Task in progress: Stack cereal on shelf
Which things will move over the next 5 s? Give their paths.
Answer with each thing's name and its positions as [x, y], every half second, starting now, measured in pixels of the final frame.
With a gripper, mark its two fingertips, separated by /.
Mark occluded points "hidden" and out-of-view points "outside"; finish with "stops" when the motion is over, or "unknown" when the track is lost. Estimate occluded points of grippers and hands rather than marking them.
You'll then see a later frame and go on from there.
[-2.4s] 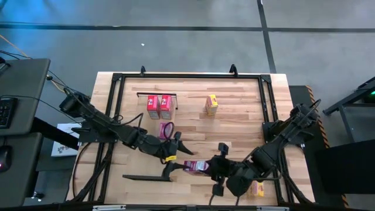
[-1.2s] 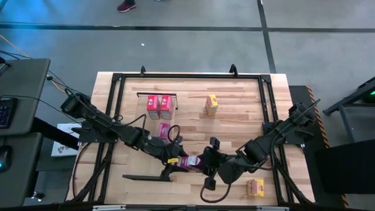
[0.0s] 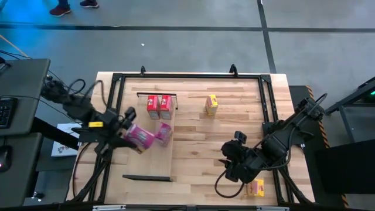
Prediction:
purple cereal box: [139, 138] [148, 128] [142, 131] [141, 130] [139, 134] stops
robot's left gripper: [143, 140]/[138, 146] [146, 128]/[147, 134] [141, 132]/[142, 137] [141, 130]/[143, 136] [142, 132]/[143, 139] [142, 133]/[143, 145] [138, 128]/[139, 140] [132, 123]/[132, 136] [130, 116]/[130, 116] [132, 122]/[132, 122] [133, 133]/[133, 133]
robot's right gripper: [219, 159]/[221, 150] [218, 158]/[221, 149] [217, 155]/[220, 146] [217, 154]/[220, 145] stops

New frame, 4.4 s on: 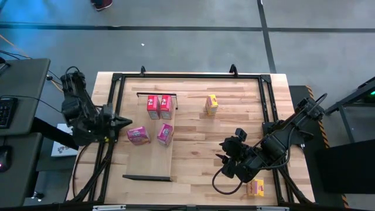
robot's left gripper: [132, 122]/[132, 122] [132, 133]/[132, 133] [136, 140]/[136, 140] [139, 141]/[139, 141] [135, 132]/[135, 132] [136, 128]/[136, 128] [136, 122]/[136, 122] [137, 121]/[137, 121] stops
robot's right gripper: [216, 154]/[219, 145] [215, 152]/[219, 144] [215, 152]/[219, 143] [213, 149]/[217, 141] [198, 144]/[198, 144] [185, 143]/[185, 143] [177, 138]/[177, 138] [172, 135]/[172, 135] [172, 130]/[172, 130] [170, 132]/[170, 132] [178, 129]/[178, 129]

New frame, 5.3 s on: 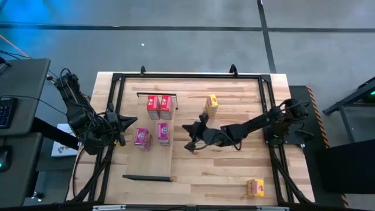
yellow cereal box: [212, 105] [212, 105] [212, 105] [212, 105] [212, 105] [211, 105] [209, 112] [200, 145] [188, 159] [174, 159] [164, 160]
robot's right gripper: [182, 126]/[182, 126] [199, 106]/[204, 102] [209, 98]/[219, 95] [208, 100]/[217, 97] [207, 102]/[217, 99] [208, 102]/[217, 100] [211, 108]/[214, 106] [203, 148]/[204, 145] [180, 171]/[180, 165] [167, 165]/[167, 159] [164, 162]/[164, 157]

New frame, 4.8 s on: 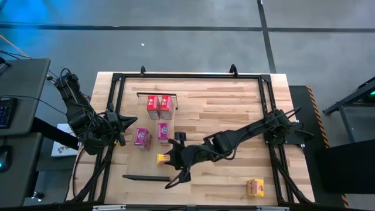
robot's right gripper: [166, 162]/[165, 157] [162, 162]/[162, 154] [161, 164]/[160, 155] [168, 160]/[167, 150] [185, 162]/[184, 155] [193, 151]/[193, 151] [175, 142]/[175, 142] [172, 147]/[172, 147] [172, 152]/[172, 152] [174, 151]/[174, 151] [168, 151]/[168, 151]

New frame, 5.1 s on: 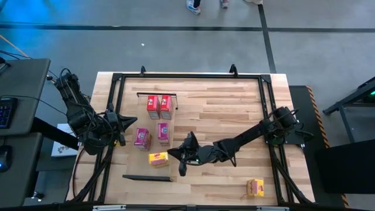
yellow cereal box: [159, 159] [158, 159] [156, 160] [153, 161] [148, 162] [147, 161] [146, 161] [145, 162] stops
robot's right gripper: [167, 152]/[167, 152] [169, 159]/[169, 159] [167, 163]/[167, 163] [161, 166]/[161, 166] [156, 165]/[156, 165] [155, 162]/[155, 162] [155, 165]/[155, 165] [152, 165]/[152, 165] stops

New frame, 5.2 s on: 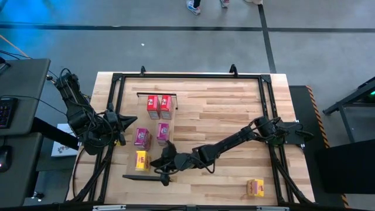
yellow cereal box: [255, 188] [255, 188] [255, 188] [255, 188] hidden hidden hidden hidden hidden hidden [198, 186]
robot's right gripper: [151, 164]/[151, 164] [158, 162]/[158, 162] [202, 145]/[202, 145] [243, 158]/[243, 158] [257, 179]/[264, 177] [252, 185]/[266, 182] [253, 185]/[266, 183] [252, 185]/[264, 183] [252, 186]/[260, 183] [236, 187]/[240, 184] [197, 190]/[199, 185]

